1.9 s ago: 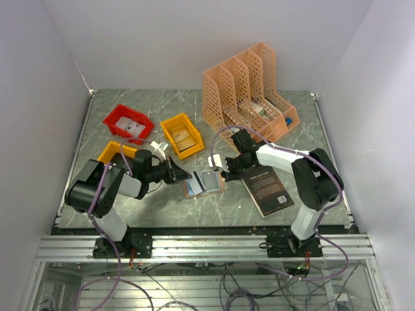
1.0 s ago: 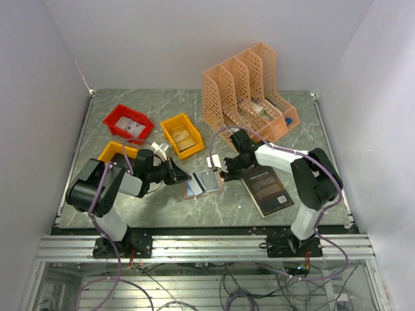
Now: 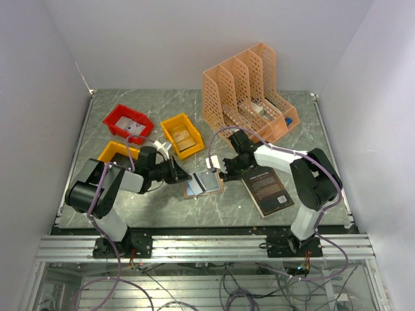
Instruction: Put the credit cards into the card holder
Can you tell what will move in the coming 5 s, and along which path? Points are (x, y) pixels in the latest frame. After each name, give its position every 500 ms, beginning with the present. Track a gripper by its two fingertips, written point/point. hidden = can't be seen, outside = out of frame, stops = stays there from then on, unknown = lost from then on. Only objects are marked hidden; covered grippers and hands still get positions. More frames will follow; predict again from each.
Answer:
brown leather card holder: (203, 184) (202, 184) (202, 184) (202, 184) (202, 184) (202, 184) (202, 185) (200, 186) (198, 188) stops
robot's right gripper: (223, 181)/(222, 177) (223, 181)/(222, 178) (223, 181)/(222, 178) (223, 181)/(222, 178) (222, 181)/(222, 178) (222, 181)/(221, 178) (222, 182)/(221, 178) (220, 183)/(218, 179) (217, 183)/(216, 179) stops

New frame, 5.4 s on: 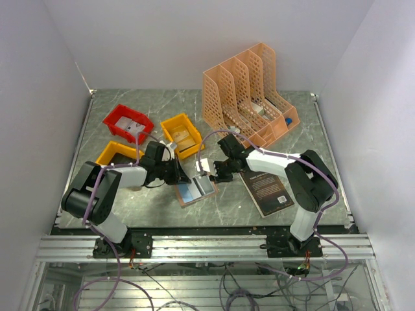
grey card with black stripe: (198, 187) (198, 187) (198, 187) (198, 188) hidden hidden hidden hidden (202, 179) hidden hidden
robot's left gripper: (190, 182)/(190, 182) (191, 182)/(191, 182) (190, 182)/(191, 182) (190, 182)/(191, 182) (191, 182)/(192, 182) (191, 182)/(192, 182) (190, 182)/(193, 181) (188, 182)/(193, 180) (185, 176)/(189, 174) (186, 181)/(186, 181) (188, 186)/(188, 186)
robot's right gripper: (214, 183)/(213, 179) (213, 183)/(212, 179) (213, 183)/(212, 174) (204, 190)/(203, 188) (187, 197)/(186, 195) (186, 195)/(186, 193) (190, 191)/(190, 190) (194, 187)/(194, 185) (199, 180)/(198, 176) (199, 186)/(200, 170) (199, 185)/(201, 170)

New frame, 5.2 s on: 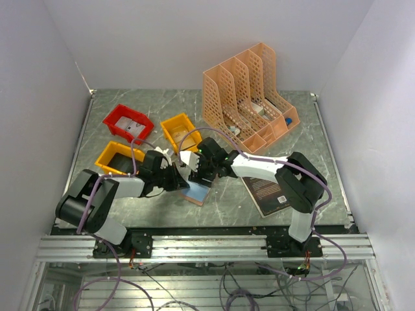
brown leather card holder: (199, 185) (198, 183) (197, 183) (197, 183) (196, 184) (193, 184) (189, 186) (189, 186) (190, 185) (193, 182) (197, 179)
robot's left gripper: (188, 186)/(188, 186) (188, 186)/(188, 186) (179, 172)/(181, 172) (169, 174)/(175, 173) (175, 195)/(178, 193) (175, 205)/(182, 200) (173, 201)/(179, 194) (171, 200)/(178, 192) (172, 195)/(179, 187) (177, 186)/(185, 180) (186, 177)/(193, 172)
robot's right gripper: (199, 182)/(202, 169) (198, 181)/(201, 168) (204, 171)/(208, 163) (206, 174)/(208, 169) (210, 175)/(211, 171) (208, 179)/(209, 176) (206, 183)/(207, 181) (206, 183)/(207, 181) (206, 183)/(207, 181) (205, 184)/(206, 181) (208, 181)/(209, 178)

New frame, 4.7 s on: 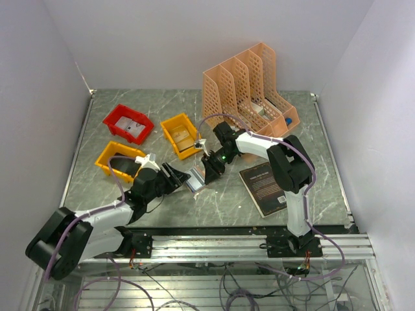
robot's left gripper: (182, 180)/(189, 175) (189, 175)/(196, 171) (194, 176)/(194, 176) (195, 176)/(195, 176) (195, 176)/(195, 176) (195, 176)/(195, 176) (192, 171)/(194, 170) (189, 170)/(191, 170) (199, 179)/(200, 179) (193, 177)/(198, 177) (182, 171)/(191, 172)
robot's right gripper: (205, 184)/(206, 181) (212, 176)/(213, 173) (216, 179)/(218, 159) (207, 177)/(207, 164) (205, 170)/(205, 165) (206, 169)/(206, 167) (206, 169)/(206, 169) (205, 169)/(205, 168) (204, 168)/(205, 167) (206, 167)/(207, 166) (209, 176)/(208, 166)

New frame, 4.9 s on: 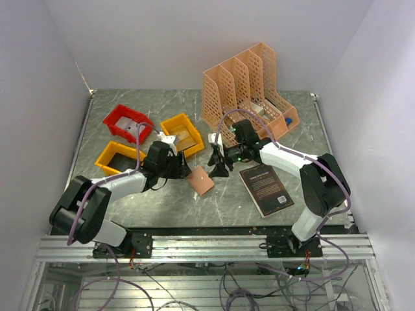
brown leather card holder: (200, 181) (205, 182) (208, 183) stops
robot's left gripper: (182, 171)/(191, 172) (189, 185)/(195, 186) (191, 183)/(194, 183) (199, 184)/(199, 184) (203, 182)/(203, 182) stops
robot's right gripper: (208, 175)/(207, 165) (212, 176)/(211, 165) (214, 175)/(213, 166) (213, 174)/(213, 173) (213, 176)/(213, 175) (213, 176)/(210, 166) (210, 173)/(207, 167) (209, 174)/(207, 171) (209, 173)/(208, 171) (208, 172)/(207, 171) (210, 175)/(210, 174)

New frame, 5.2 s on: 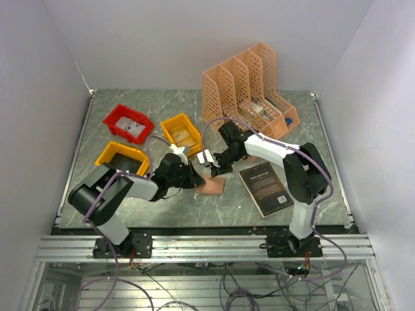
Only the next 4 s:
robot's right gripper: (212, 177)/(211, 176) (211, 180)/(211, 179) (212, 181)/(211, 180) (214, 183)/(214, 182) stops

